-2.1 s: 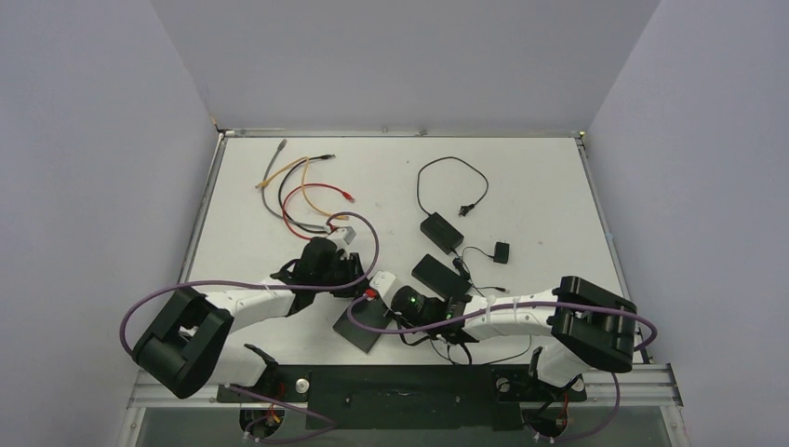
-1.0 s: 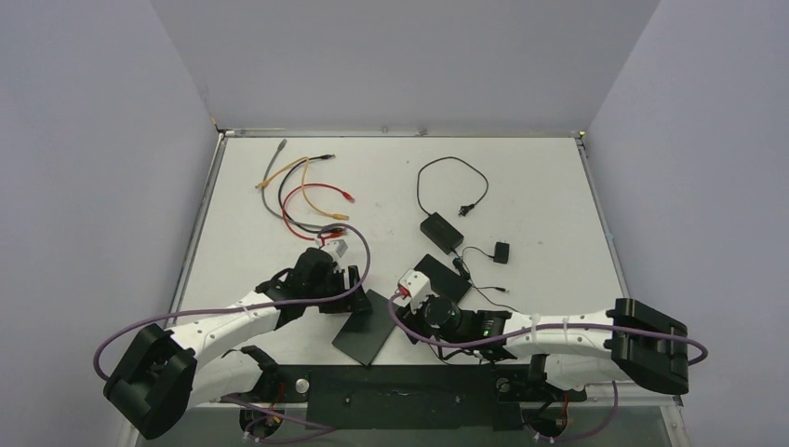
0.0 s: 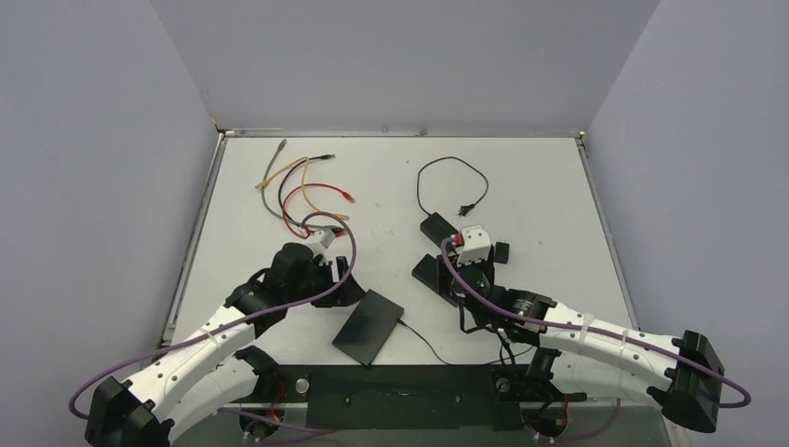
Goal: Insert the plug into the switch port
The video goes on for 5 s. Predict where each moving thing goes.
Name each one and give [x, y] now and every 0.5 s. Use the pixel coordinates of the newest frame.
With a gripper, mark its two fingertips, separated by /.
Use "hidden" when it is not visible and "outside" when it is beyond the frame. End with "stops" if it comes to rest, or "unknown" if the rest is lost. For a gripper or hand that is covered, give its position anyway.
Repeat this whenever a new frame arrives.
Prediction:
black network switch: [367, 327] [367, 327] [366, 324] [365, 322] [364, 319] [356, 304] [353, 300] [352, 301] [358, 303] [373, 304] [384, 309]
thin black power adapter cord: [481, 333] [481, 333] [479, 332] [477, 331] [475, 330] [467, 327] [465, 326] [464, 327] [453, 332] [434, 337] [418, 337]
robot's left gripper: [347, 295]/[365, 294] [371, 326]/[383, 329] [390, 355]/[402, 359] [390, 358]/[405, 360] [371, 348]/[388, 349] [348, 332]/[366, 331] [341, 336]/[358, 334] [338, 333]/[354, 329] [341, 325]/[357, 322] [355, 314]/[372, 314] [367, 302]/[383, 304]
robot's right gripper: [442, 267]/[465, 262] [420, 280]/[438, 274] [422, 263]/[440, 259] [422, 260]/[440, 256] [417, 260]/[436, 256] [388, 261]/[405, 256] [346, 259]/[360, 255] [343, 274]/[355, 270] [361, 289]/[373, 285] [383, 303]/[396, 299] [388, 331]/[401, 325]

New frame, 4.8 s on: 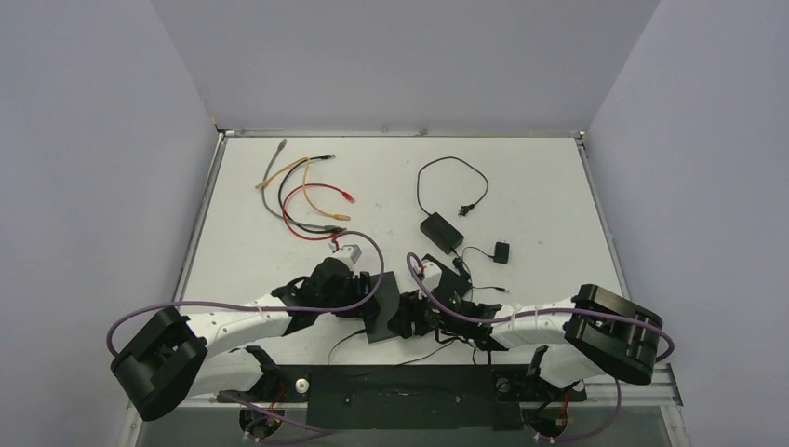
yellow ethernet cable: [302, 185] [302, 185] [302, 185] [302, 185] [302, 185] [302, 185] [302, 185] [302, 185] [304, 182] [306, 162] [328, 174]
robot's left gripper: [364, 306]/[380, 307] [373, 301]/[388, 305] [370, 297]/[385, 300] [347, 276]/[367, 275] [311, 225]/[334, 214] [299, 194]/[322, 183] [293, 161]/[318, 156] [296, 166]/[319, 165] [307, 174]/[307, 174] [302, 149]/[302, 149] [333, 149]/[333, 149]
robot's right gripper: [390, 324]/[402, 319] [383, 345]/[396, 338] [397, 324]/[412, 316] [414, 292]/[436, 284] [404, 277]/[427, 269] [404, 278]/[427, 270] [408, 287]/[429, 278] [410, 292]/[430, 282] [410, 293]/[430, 284] [409, 296]/[429, 287] [426, 279]/[447, 271]

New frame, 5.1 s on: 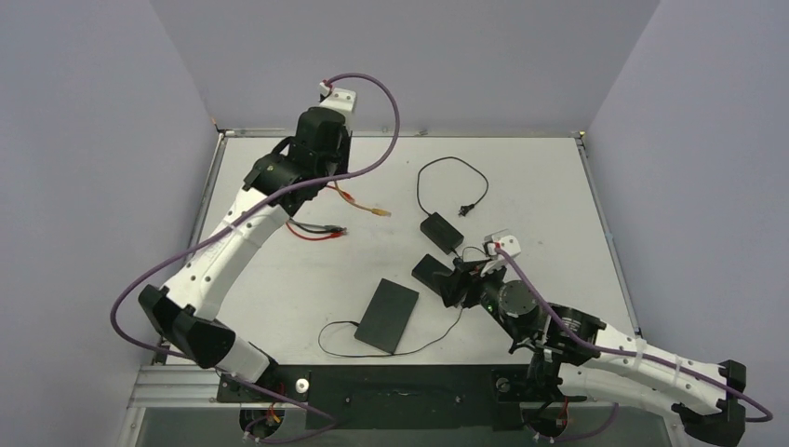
yellow ethernet cable: [337, 182] [351, 232] [362, 283] [361, 306] [362, 312] [378, 291] [408, 259] [411, 242] [401, 232] [394, 230] [388, 233]
robot's left gripper: [338, 157]/[338, 157] [344, 216]/[344, 216] [353, 267]/[353, 267] [351, 290]/[351, 290] [354, 295]/[354, 295] [358, 282]/[366, 289] [347, 269]/[362, 275] [358, 296]/[368, 304] [381, 296]/[385, 300] [377, 287]/[383, 289] [369, 286]/[377, 288]
robot's right gripper: [435, 273]/[457, 266] [444, 262]/[468, 257] [416, 263]/[436, 254] [390, 274]/[409, 260] [382, 267]/[382, 267] [392, 269]/[392, 269] [434, 252]/[434, 252] [430, 256]/[430, 256] [411, 246]/[411, 246] [403, 249]/[403, 249] [399, 254]/[399, 254]

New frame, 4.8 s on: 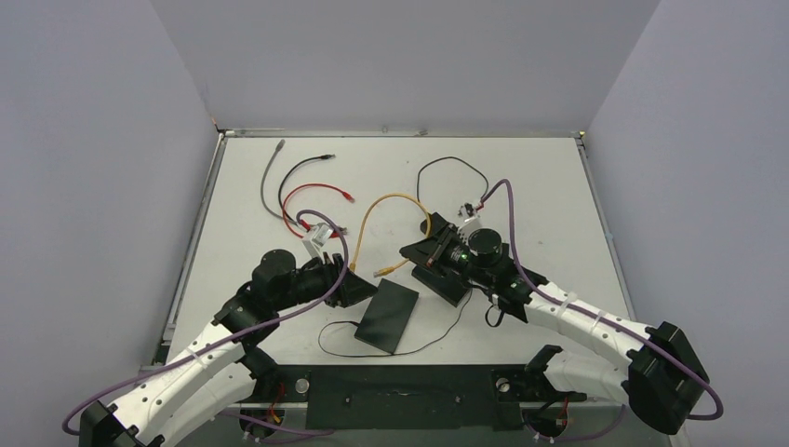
yellow ethernet cable: [391, 231] [383, 236] [381, 239] [378, 245] [377, 252] [381, 268] [386, 284] [388, 294] [391, 300] stops
robot's left gripper: [370, 287]/[378, 289] [368, 284]/[374, 287] [369, 285]/[373, 286] [371, 287]/[372, 287] [369, 289]/[370, 289] [372, 296]/[372, 296] [375, 308]/[376, 308] [377, 317]/[377, 317] [377, 324]/[377, 324] stops
robot's right gripper: [401, 252]/[401, 252] [394, 258]/[394, 258] [390, 261]/[390, 261] [388, 264]/[388, 264] [387, 262]/[392, 267] [407, 279]/[417, 278] [411, 298]/[418, 283] [394, 328]/[397, 305] [389, 333]/[389, 313] [386, 334]/[385, 320] [386, 330]/[386, 320]

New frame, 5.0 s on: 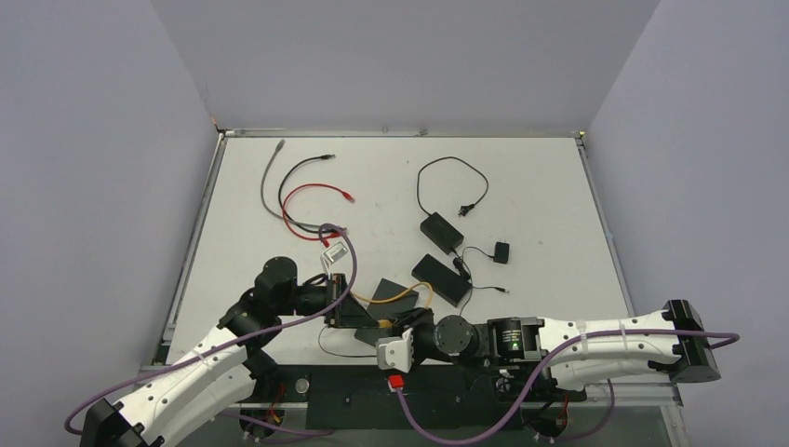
yellow ethernet cable: [392, 301] [392, 303] [392, 303] [459, 268] [493, 255] [478, 273] [475, 286] [472, 299] [469, 308] stops
robot's left gripper: [379, 324]/[379, 324] [379, 325]/[379, 325] [378, 323]/[379, 323] [363, 303]/[366, 302] [362, 303]/[367, 301] [361, 300]/[367, 297] [356, 299]/[365, 294] [346, 299]/[356, 294] [349, 303]/[358, 299] stops
robot's right gripper: [386, 330]/[386, 320] [385, 327]/[385, 324] [386, 323]/[386, 322] [428, 273]/[429, 271] [468, 260]/[469, 259] [435, 292]/[436, 291] [429, 317]/[430, 316] [421, 335]/[422, 334] [412, 341]/[413, 340] [405, 342]/[406, 342] [401, 341]/[402, 340]

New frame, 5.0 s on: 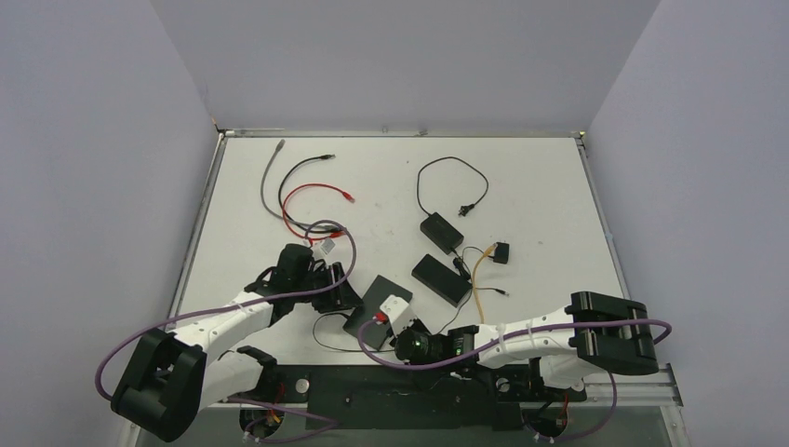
robot's left gripper: [354, 305]/[363, 303] [355, 308]/[364, 306] [358, 308]/[366, 307] [358, 309]/[367, 308] [359, 309]/[366, 309] [358, 311]/[366, 311] [358, 315]/[366, 315] [357, 316]/[365, 316] [355, 315]/[363, 316] [346, 306]/[363, 307] [329, 287]/[351, 285]

